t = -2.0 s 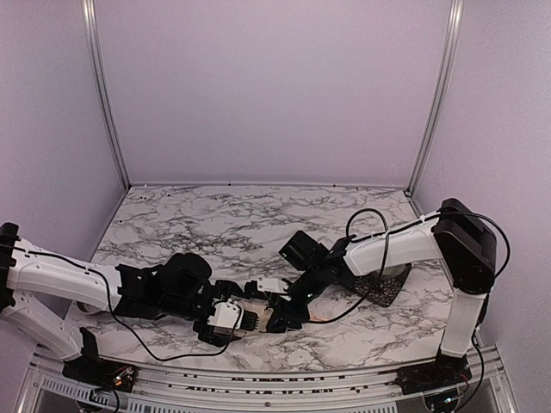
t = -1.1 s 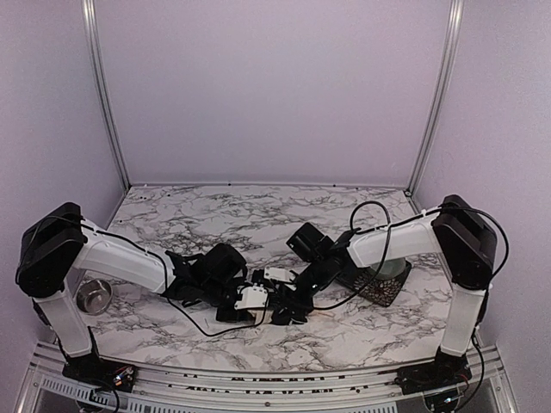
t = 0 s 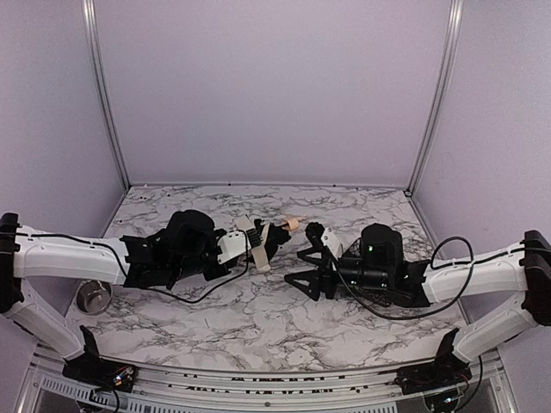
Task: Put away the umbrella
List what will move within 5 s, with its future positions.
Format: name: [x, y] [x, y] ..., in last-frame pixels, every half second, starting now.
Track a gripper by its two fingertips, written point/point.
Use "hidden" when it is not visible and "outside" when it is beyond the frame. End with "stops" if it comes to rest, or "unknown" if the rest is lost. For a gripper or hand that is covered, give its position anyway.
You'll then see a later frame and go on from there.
beige and black folding umbrella: [258, 242] [266, 220] [268, 218] [268, 216] [269, 213] [255, 201] [248, 209] [263, 253] [279, 299] [280, 321] [281, 341]
robot's left gripper: [233, 239]/[239, 253] [236, 213]/[240, 228] [238, 210]/[242, 226] [239, 210]/[243, 225] [240, 208]/[245, 224] [222, 193]/[229, 205] [230, 202]/[235, 215] [242, 262]/[241, 279] [260, 312]/[256, 326] [266, 322]/[261, 334] [260, 342]/[254, 351]
robot's right gripper: [285, 278]/[297, 257] [265, 261]/[272, 247] [257, 260]/[262, 250] [252, 262]/[256, 251] [242, 246]/[242, 246] [249, 271]/[249, 271] [274, 257]/[274, 257] [266, 225]/[266, 225] [273, 280]/[273, 280] [274, 288]/[274, 288] [267, 323]/[267, 323]

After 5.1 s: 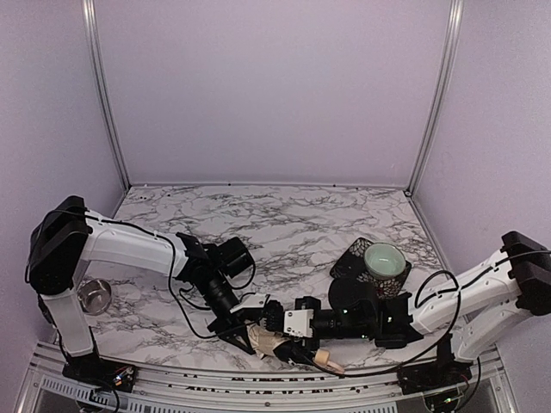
beige and black folding umbrella: [282, 345] [278, 338] [281, 328] [279, 341] [276, 346] [276, 346] [273, 344] [273, 343] [276, 336] [288, 316] [288, 313]
robot's left gripper: [260, 343]/[254, 352] [255, 342]/[250, 350] [260, 332]/[256, 341] [255, 342]/[251, 349] [254, 347]/[252, 353] [252, 345]/[251, 350] [249, 338]/[249, 345] [253, 336]/[252, 339] [253, 337]/[251, 341] [263, 314]/[263, 319] [264, 313]/[263, 318]
robot's right gripper: [266, 324]/[266, 324] [269, 311]/[269, 311] [276, 295]/[276, 295] [262, 318]/[262, 318] [261, 332]/[261, 332] [263, 331]/[263, 331] [259, 329]/[259, 329] [261, 326]/[261, 326] [260, 329]/[261, 319] [255, 354]/[255, 343] [274, 312]/[278, 296]

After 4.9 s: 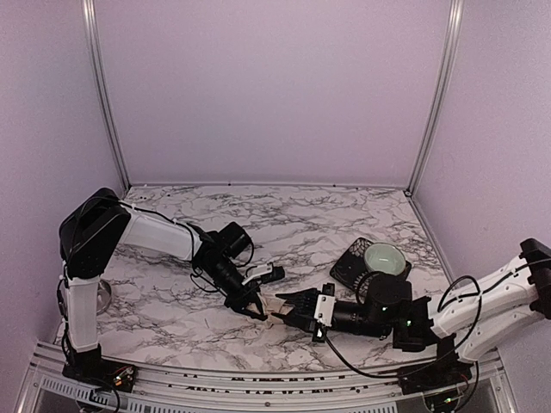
beige and black folding umbrella: [288, 313] hidden [288, 313] hidden [289, 309] [290, 309] [288, 312] [288, 312] [287, 313] [267, 299] [262, 300]
robot's left gripper: [264, 313]/[263, 318] [265, 311]/[265, 317] [266, 311]/[265, 316] [265, 312]/[265, 317] [265, 312]/[265, 317] [267, 312]/[266, 316] [265, 317]/[264, 320] [265, 316]/[264, 319] [263, 315]/[263, 319] [244, 285]/[245, 315] [192, 219]/[217, 248]
robot's right gripper: [272, 314]/[276, 299] [264, 321]/[268, 301] [272, 313]/[274, 303] [274, 305]/[274, 304] [281, 284]/[281, 284] [276, 295]/[276, 295] [275, 317]/[275, 317] [277, 320]/[277, 319] [285, 327]/[286, 323] [290, 284]/[305, 250] [255, 292]/[263, 254]

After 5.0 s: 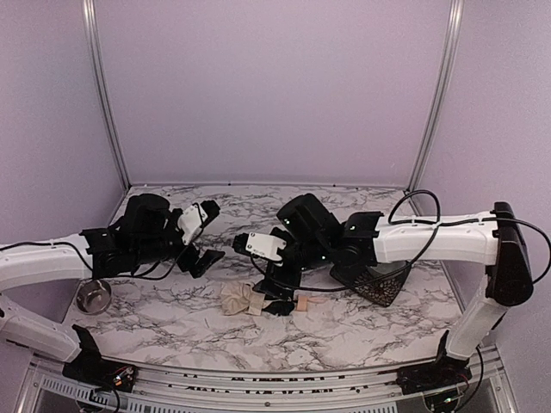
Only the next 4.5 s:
beige and black folding umbrella: [262, 300] [260, 301] [250, 263] [251, 227] [266, 264] [249, 217] [286, 245] [286, 267] stops
robot's left gripper: [200, 224]/[223, 254] [167, 211]/[198, 231] [163, 213]/[195, 232] [153, 209]/[188, 225] [159, 213]/[193, 230] [160, 213]/[194, 231] [158, 212]/[192, 227] [159, 214]/[194, 227] [160, 214]/[195, 227] [125, 211]/[157, 213]
robot's right gripper: [256, 289]/[264, 251] [256, 313]/[258, 288] [242, 299]/[245, 286] [238, 205]/[249, 192] [261, 287]/[270, 278] [234, 222]/[245, 217] [277, 242]/[291, 239] [271, 273]/[298, 268] [267, 220]/[304, 218] [392, 190]/[421, 197]

